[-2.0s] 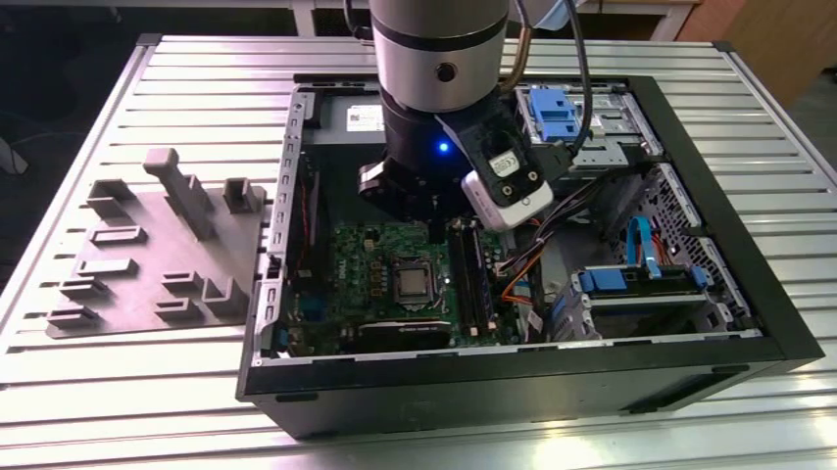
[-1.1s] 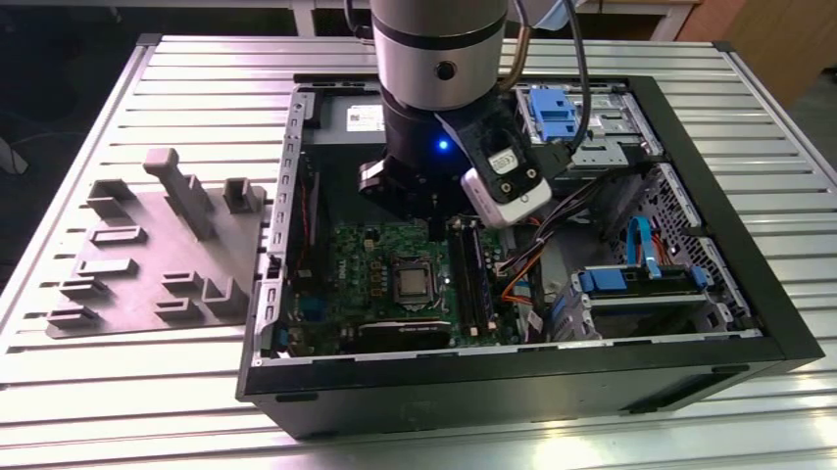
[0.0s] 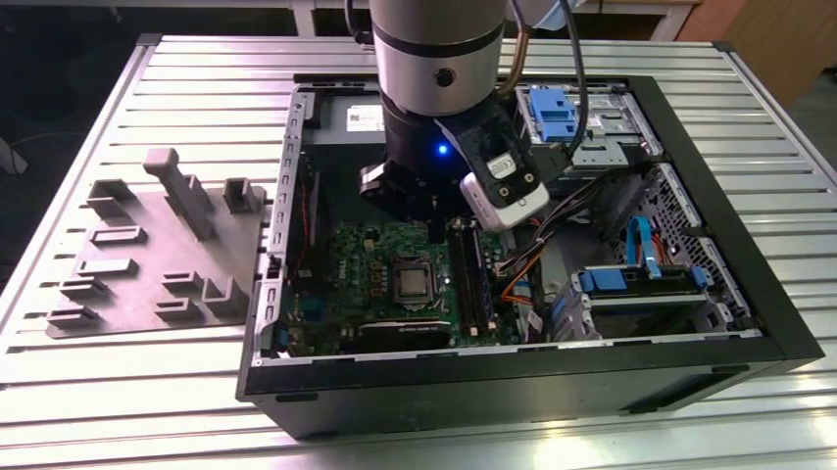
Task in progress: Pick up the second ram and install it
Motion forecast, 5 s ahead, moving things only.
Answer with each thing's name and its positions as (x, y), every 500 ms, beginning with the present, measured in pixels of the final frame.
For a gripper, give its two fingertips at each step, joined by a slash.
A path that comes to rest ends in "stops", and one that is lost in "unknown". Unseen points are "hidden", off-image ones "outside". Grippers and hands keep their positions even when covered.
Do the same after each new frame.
RAM stick: (437, 251) (437, 252) (440, 252) (445, 252) (453, 252) (459, 252) (461, 252) (463, 254) (464, 256) stops
gripper: (452, 263)/(450, 263) (452, 264)/(450, 264) (456, 264)/(454, 264) (460, 263)/(458, 263) (467, 263)/(465, 264) (473, 263)/(471, 263) (475, 264)/(473, 264) (476, 265)/(474, 265) (480, 265)/(479, 266) (480, 269)/(479, 269) (479, 273)/(478, 273)

